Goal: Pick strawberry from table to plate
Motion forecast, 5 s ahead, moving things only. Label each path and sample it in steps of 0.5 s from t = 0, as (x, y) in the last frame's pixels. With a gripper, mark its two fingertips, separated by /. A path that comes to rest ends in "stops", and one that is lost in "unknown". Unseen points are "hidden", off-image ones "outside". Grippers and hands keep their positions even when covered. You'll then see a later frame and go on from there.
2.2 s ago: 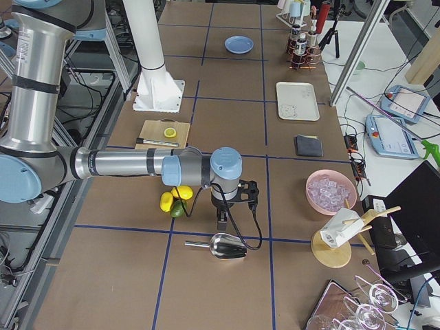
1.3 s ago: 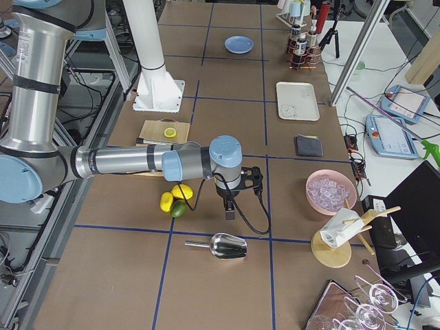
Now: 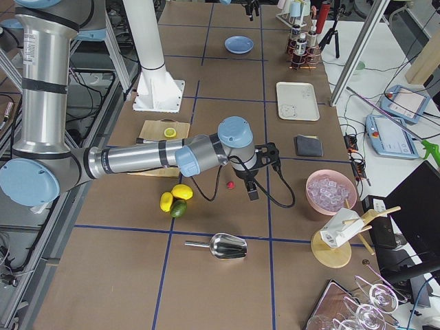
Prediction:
blue plate: (239, 45) (239, 45) (238, 45) (237, 45) (236, 56) (234, 74) (233, 92) (232, 96) stops
robot's left gripper: (257, 18)/(252, 22) (249, 33)/(247, 37) (244, 40)/(242, 42) (242, 41)/(242, 41) (247, 44)/(247, 44) (246, 72)/(246, 72) (237, 87)/(237, 88) (236, 88)/(236, 89) (237, 87)/(236, 89) (249, 69)/(244, 75) (270, 25)/(263, 32)
robot's right gripper: (249, 174)/(255, 196) (249, 174)/(254, 197) (249, 174)/(254, 196) (249, 174)/(254, 196) (248, 174)/(254, 196) (247, 176)/(252, 198) (247, 176)/(251, 199) (247, 176)/(251, 199) (247, 176)/(251, 199) (248, 171)/(254, 193) (247, 160)/(256, 180)

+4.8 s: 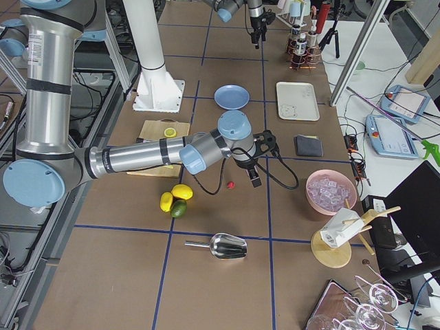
red strawberry: (230, 185) (230, 185) (230, 185) (230, 185) (230, 185) (230, 185) (231, 182) (234, 152) (238, 122) (240, 99) (238, 98)
robot's left gripper: (262, 45)/(256, 52) (272, 2)/(266, 9) outside stops
robot's right gripper: (248, 163)/(257, 183) (246, 159)/(255, 178) (242, 151)/(249, 170) (233, 162)/(238, 180) (231, 176)/(236, 192) (233, 177)/(238, 192) (232, 183)/(234, 189) (239, 159)/(241, 164) (244, 118)/(244, 122) (242, 95)/(242, 99) (238, 95)/(238, 99)

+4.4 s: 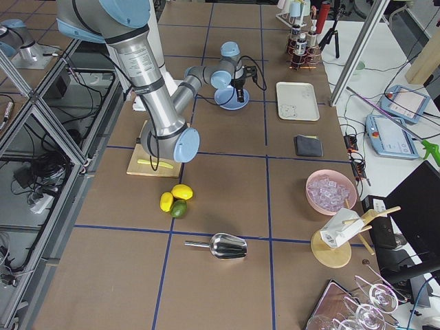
red strawberry: (241, 100) (239, 99) (237, 97) (235, 96) stops
robot's right gripper: (242, 99)/(243, 103) (239, 94)/(239, 98) (236, 96)/(236, 100) (236, 95)/(236, 99) (235, 96)/(235, 100) (234, 99)/(233, 102) (234, 90)/(234, 99) (252, 85)/(253, 96) (272, 121)/(280, 135) (256, 189)/(265, 208) (236, 211)/(240, 234)

